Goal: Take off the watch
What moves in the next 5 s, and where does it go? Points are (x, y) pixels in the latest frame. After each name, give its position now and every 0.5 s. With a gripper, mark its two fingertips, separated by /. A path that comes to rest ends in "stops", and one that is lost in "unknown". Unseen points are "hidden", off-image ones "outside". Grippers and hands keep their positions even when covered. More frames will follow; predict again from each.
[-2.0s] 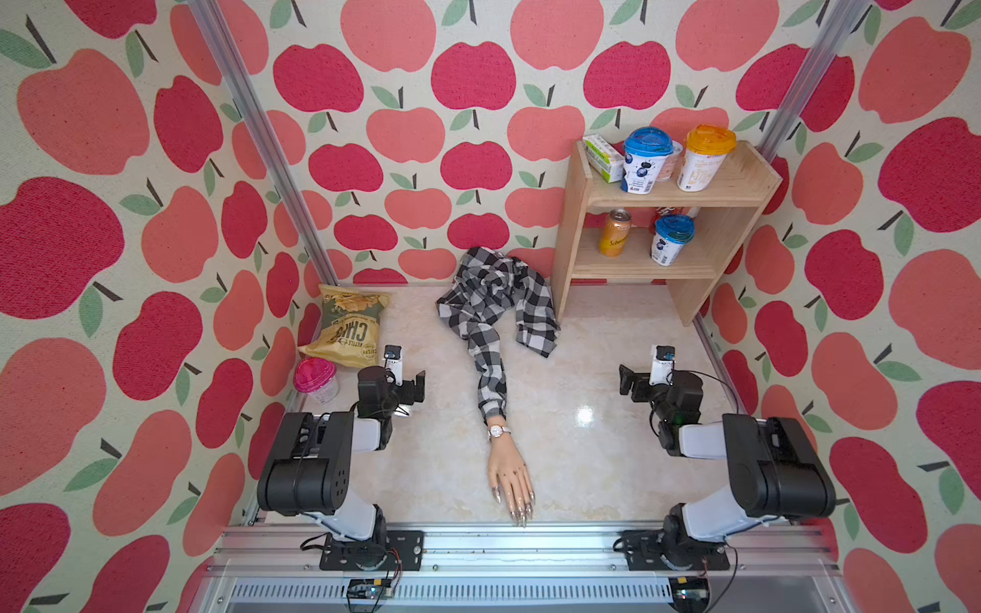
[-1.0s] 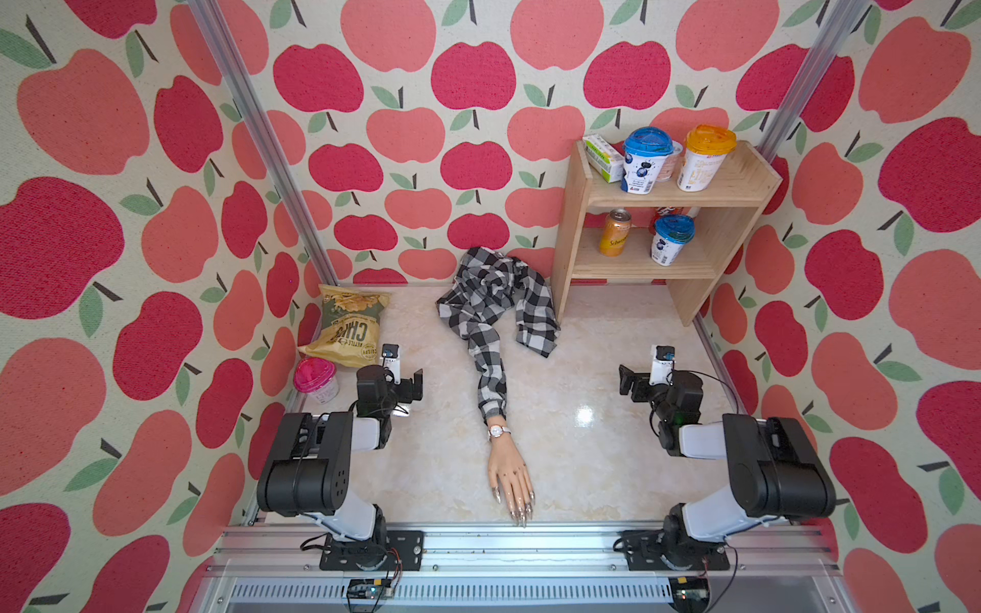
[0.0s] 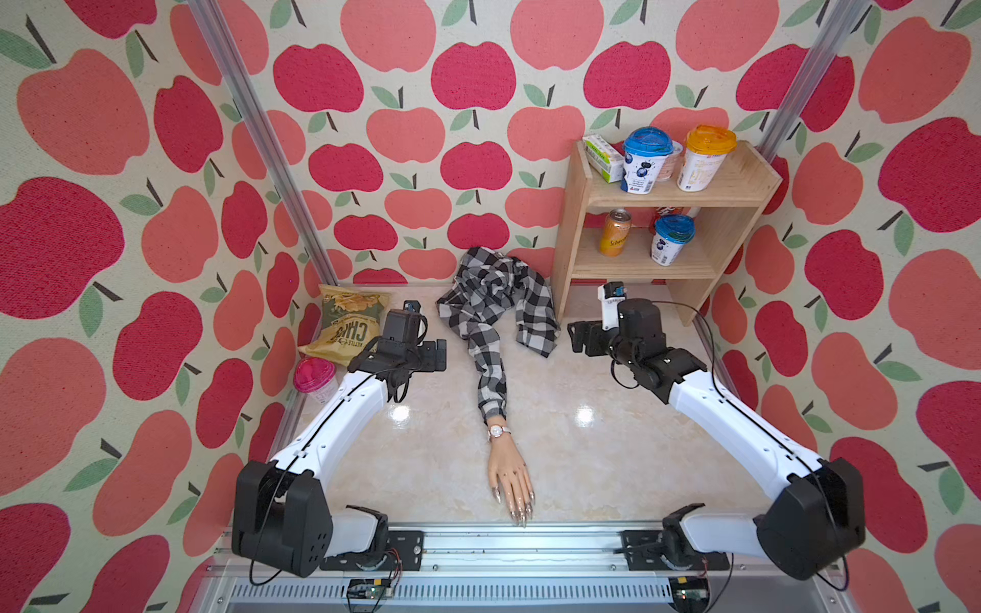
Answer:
white wristwatch: (498, 431) hidden hidden hidden hidden hidden (506, 417) (502, 418) (505, 430) (516, 429) (523, 428)
mannequin hand: (507, 467) (507, 467) (507, 467) (508, 468) (511, 469) (519, 464) (523, 452) (521, 455) (518, 471) (530, 470) (537, 467)
robot's left gripper: (404, 350)/(442, 350) (397, 382)/(437, 379) (393, 386)/(433, 381) (397, 388)/(436, 382) (397, 388)/(437, 382) (408, 390)/(443, 380) (446, 398)/(471, 386) (470, 416)/(493, 401) (481, 412)/(498, 400) (484, 410)/(499, 401) (502, 414)/(526, 422)
robot's right gripper: (570, 326)/(604, 324) (496, 415)/(531, 400) (478, 447)/(510, 434) (487, 448)/(513, 437) (497, 449)/(513, 442) (505, 450)/(520, 445) (504, 427)/(517, 428) (503, 425)/(515, 427) (498, 423)/(509, 425) (503, 427)/(514, 429) (548, 417)/(563, 420)

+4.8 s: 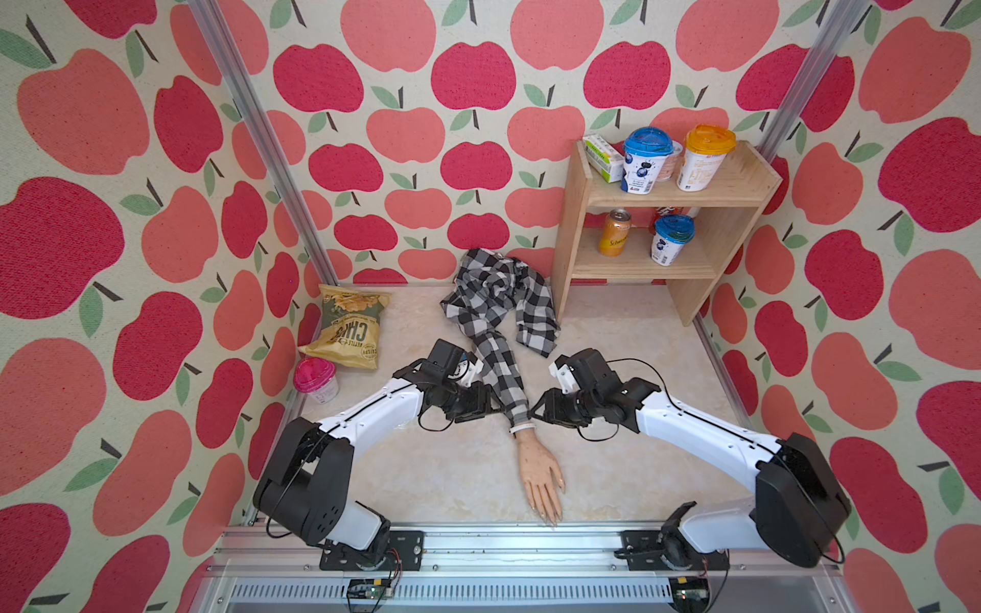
robot's left gripper: (485, 415)/(505, 409) (508, 397)/(529, 414) (526, 414)/(538, 433) (528, 417)/(538, 434) (522, 420)/(528, 431) (518, 424)/(522, 430) (516, 427)/(517, 429) (502, 431)/(502, 431) (488, 423)/(505, 438) (488, 427)/(501, 440) (496, 430)/(500, 434)
robot's right gripper: (531, 414)/(544, 417) (573, 406)/(588, 410) (593, 410)/(608, 417) (591, 408)/(606, 415) (589, 407)/(604, 414) (587, 402)/(602, 408) (576, 397)/(590, 403) (535, 406)/(547, 411) (530, 417)/(543, 420) (526, 426)/(538, 426) (525, 428)/(533, 428)

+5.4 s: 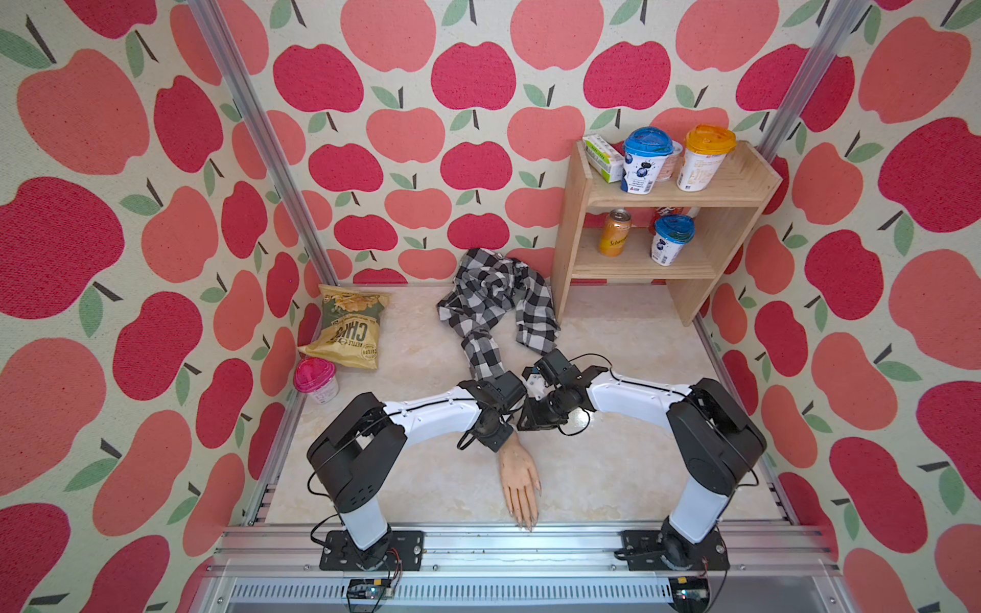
white wristwatch: hidden hidden hidden (515, 429) (516, 428) (517, 426) (510, 422) (490, 419) (476, 423) (500, 443) (535, 453)
robot's left gripper: (492, 436)/(493, 436) (492, 442)/(499, 446) (489, 437)/(506, 447) (504, 424)/(509, 426) (504, 424)/(509, 427) (500, 427)/(505, 430) (493, 431)/(498, 433) (463, 417)/(471, 419) (431, 415)/(439, 414) (421, 410)/(430, 409) (436, 414)/(445, 414)
robot's right gripper: (517, 428)/(524, 428) (509, 426)/(516, 426) (512, 419)/(519, 419) (529, 428)/(539, 432) (523, 423)/(531, 430) (520, 416)/(526, 421) (510, 409)/(511, 410) (491, 402)/(492, 402) (467, 397)/(467, 397) (496, 420)/(497, 420) (538, 437)/(538, 437)

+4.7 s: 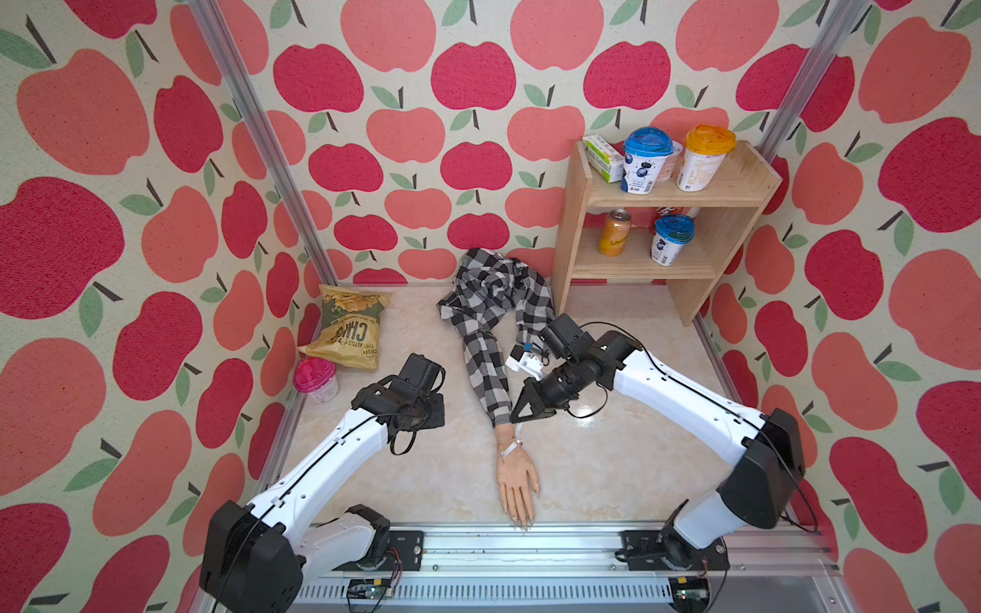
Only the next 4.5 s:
white wristwatch: (513, 444) (545, 458) (551, 452) (548, 434) (551, 422) stops
robot's left gripper: (426, 414)/(436, 413) (439, 411)/(448, 411) (444, 406)/(453, 406) (451, 397)/(460, 398) (454, 395)/(463, 396) (452, 393)/(466, 395) (450, 349)/(486, 350) (433, 354)/(470, 355) (370, 381)/(406, 376) (388, 369)/(421, 371)
robot's right gripper: (512, 420)/(513, 420) (545, 443)/(546, 443) (548, 422)/(549, 422) (547, 407)/(548, 407) (556, 387)/(561, 389) (587, 370)/(596, 373) (590, 339)/(604, 339) (618, 343)/(660, 341) (635, 365)/(674, 370) (631, 366)/(667, 370)

